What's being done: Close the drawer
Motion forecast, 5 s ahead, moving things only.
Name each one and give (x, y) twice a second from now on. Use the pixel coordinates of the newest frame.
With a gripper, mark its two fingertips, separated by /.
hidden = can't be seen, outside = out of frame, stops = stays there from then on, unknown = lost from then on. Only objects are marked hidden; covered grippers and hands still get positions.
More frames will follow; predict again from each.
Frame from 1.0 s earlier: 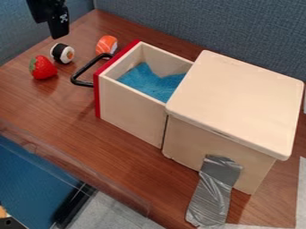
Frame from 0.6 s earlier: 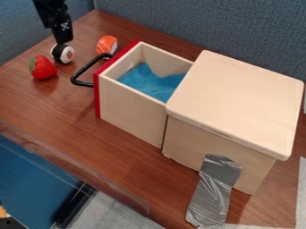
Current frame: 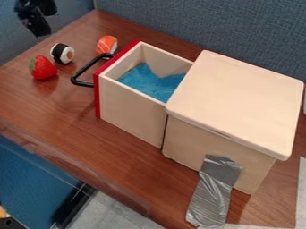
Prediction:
wooden drawer with red front and black handle: (142, 90) (142, 90) (142, 90) (142, 90) (142, 90) (145, 91) (155, 95) (175, 104) (193, 113) (209, 120) (212, 121)
black robot gripper: (45, 35)/(52, 14) (41, 50)/(54, 30) (59, 69)/(74, 49) (64, 70)/(78, 49) (69, 77)/(83, 57) (72, 86)/(85, 66) (81, 94)/(93, 73) (100, 103)/(112, 81) (115, 113)/(127, 90) (132, 121)/(144, 97) (129, 113)/(140, 87)

